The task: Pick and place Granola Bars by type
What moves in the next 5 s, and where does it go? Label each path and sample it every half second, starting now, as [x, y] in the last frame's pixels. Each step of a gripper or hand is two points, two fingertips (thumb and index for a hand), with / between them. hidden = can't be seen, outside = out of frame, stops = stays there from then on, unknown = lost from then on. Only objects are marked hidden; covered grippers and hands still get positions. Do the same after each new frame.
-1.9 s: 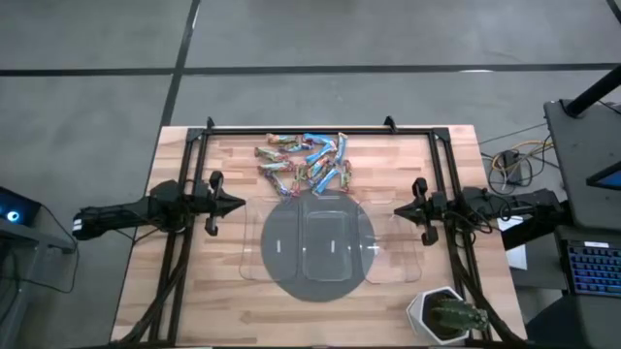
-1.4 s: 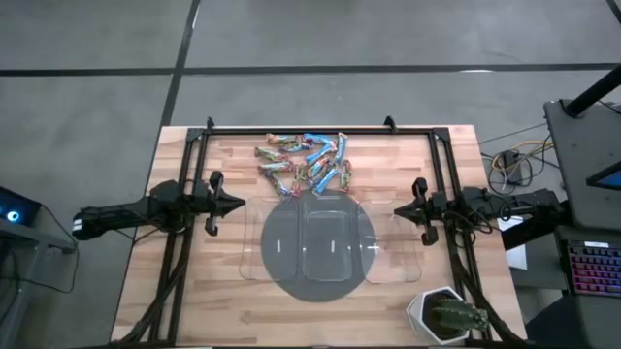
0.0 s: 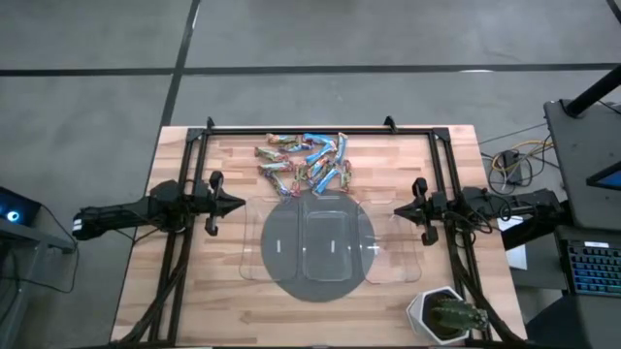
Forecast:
robot's left gripper: [247, 205]/[247, 205] [247, 204]/[247, 204] [247, 200]/[247, 200] [247, 199]/[247, 199] [242, 191]/[242, 191] [209, 168]/[209, 168] [202, 144]/[202, 144] [198, 120]/[198, 120] [216, 127]/[216, 127] [234, 124]/[234, 124] [253, 130]/[253, 130]
robot's right gripper: [394, 211]/[394, 211] [394, 211]/[394, 211] [394, 211]/[394, 211] [394, 210]/[394, 210] [403, 201]/[403, 201] [438, 174]/[438, 174] [468, 143]/[468, 143] [455, 123]/[455, 123] [436, 125]/[436, 125] [407, 129]/[407, 129] [383, 140]/[383, 140]

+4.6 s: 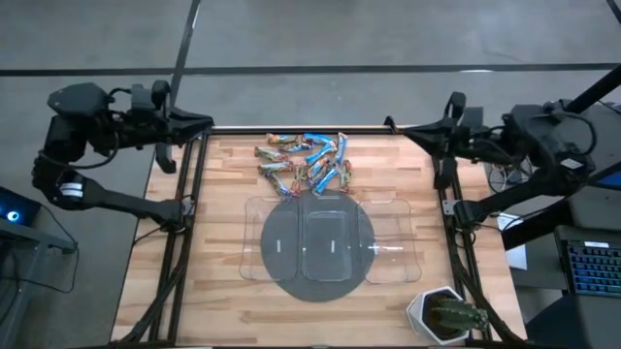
robot's left gripper: [237, 125]/[237, 125] [257, 133]/[257, 133] [248, 136]/[248, 136] [235, 122]/[235, 122] [230, 131]/[230, 131] [227, 134]/[227, 134] [223, 136]/[223, 136] [222, 137]/[222, 137] [219, 126]/[219, 126] stops
robot's right gripper: [402, 131]/[402, 131] [379, 142]/[379, 142] [375, 145]/[375, 145] [382, 119]/[382, 119] [372, 118]/[372, 118] [356, 129]/[356, 129] [352, 142]/[352, 142] [348, 138]/[348, 138] [347, 137]/[356, 133] [349, 154]/[365, 152] [344, 171]/[360, 170]

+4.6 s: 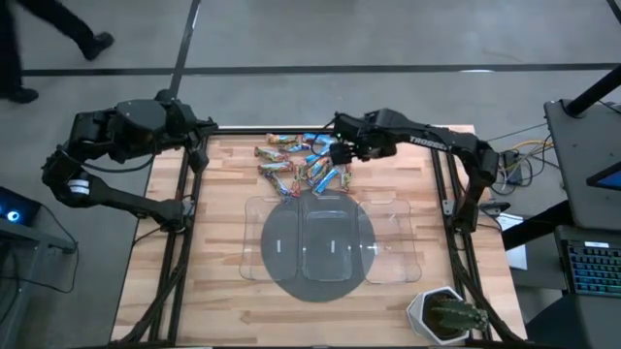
green-wrapped granola bar: [345, 175] [345, 175] [345, 175] [345, 175] [345, 175] [346, 170] [347, 164] [351, 158] [324, 168] [277, 189] [278, 212]
robot's right gripper: [347, 159]/[363, 157] [343, 173]/[358, 173] [342, 179]/[356, 180] [337, 182]/[350, 182] [338, 181]/[347, 181] [342, 181]/[346, 181] [347, 170]/[350, 170] [347, 167]/[349, 166] [323, 180]/[325, 179] [272, 208]/[273, 206] [276, 220]/[280, 215]

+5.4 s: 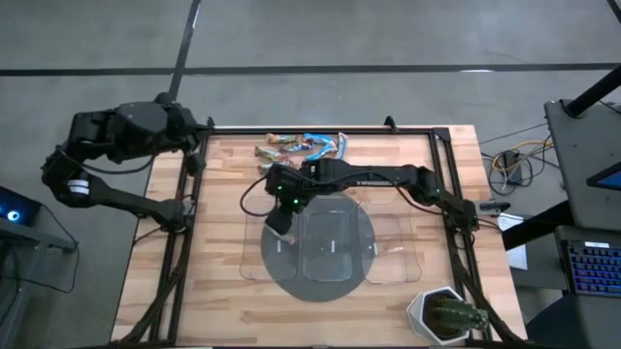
robot's left gripper: [215, 130]/[215, 130] [221, 125]/[224, 133] [226, 128]/[229, 135] [227, 132]/[228, 136] [232, 133]/[233, 138] [239, 133]/[240, 138] [242, 130]/[243, 134] [250, 119]/[251, 123] [259, 116]/[260, 119] [258, 122]/[259, 125] [256, 121]/[261, 131]
robot's right gripper: [273, 220]/[279, 210] [272, 191]/[275, 179] [300, 156]/[301, 154] [339, 141]/[339, 141] [376, 137]/[376, 137] [384, 142]/[384, 142] [396, 148]/[396, 148] [396, 144]/[396, 144] [396, 141]/[396, 141] [396, 141]/[396, 141] [391, 143]/[391, 143]

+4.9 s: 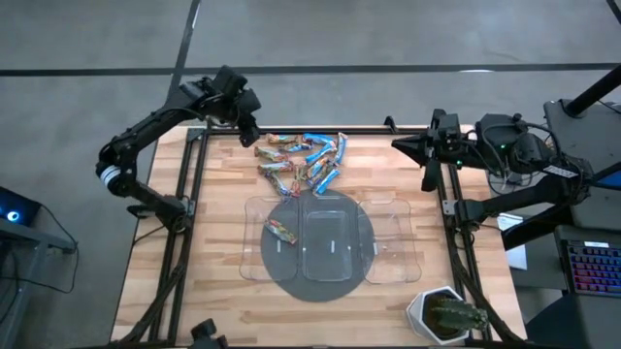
green-wrapped granola bar: [271, 155] [271, 155] [271, 155] [271, 155] [271, 155] [271, 155] [271, 152] [269, 146] [272, 163] [275, 180] [274, 204]
human hand: outside outside [205, 339]/[194, 334] [221, 333]/[209, 326] [226, 333]/[213, 322] [226, 334]/[213, 323] [226, 334]/[212, 323] [218, 338]/[204, 329] outside outside outside
robot's left gripper: [256, 121]/[260, 130] [257, 127]/[259, 139] [264, 136]/[264, 148] [272, 143]/[272, 154] [271, 151]/[270, 162] [270, 154]/[269, 163] [270, 153]/[270, 157] [268, 141]/[269, 144] [280, 148]/[281, 152] [276, 174]/[276, 179] [273, 206]/[272, 210]
robot's right gripper: [392, 142]/[392, 142] [391, 143]/[391, 143] [391, 143]/[391, 143] [391, 145]/[391, 145] [391, 145]/[391, 145] [391, 145]/[391, 145] [391, 145]/[391, 145] [391, 145]/[391, 145] [391, 145]/[391, 145] [390, 146]/[390, 146] [385, 153]/[385, 153]

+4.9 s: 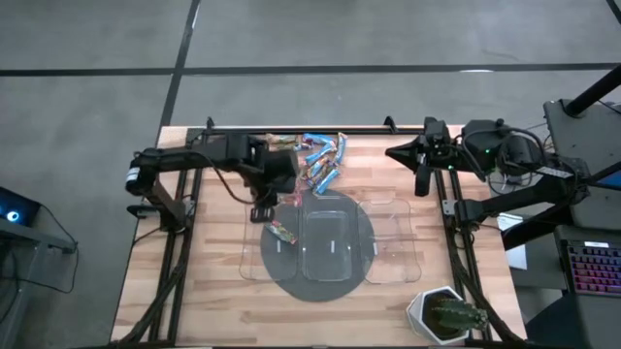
green-wrapped granola bar: [275, 200] [272, 217] [271, 224] [269, 232] stops
robot's left gripper: [275, 200]/[274, 204] [261, 217]/[261, 222] [269, 216]/[269, 223] [270, 212]/[269, 224] [271, 190]/[271, 197] [274, 163]/[274, 163] [277, 150]/[278, 155] [276, 149]/[276, 158] [274, 158]/[274, 158] [273, 149]/[273, 149] [283, 133]/[283, 133]
robot's right gripper: [385, 152]/[385, 152] [385, 151]/[385, 151] [384, 153]/[384, 153] [384, 153]/[384, 153] [384, 153]/[384, 153] [384, 153]/[384, 153] [384, 153]/[384, 153] [384, 153]/[384, 153] [377, 150]/[377, 150] [375, 145]/[375, 145] [372, 132]/[372, 132]

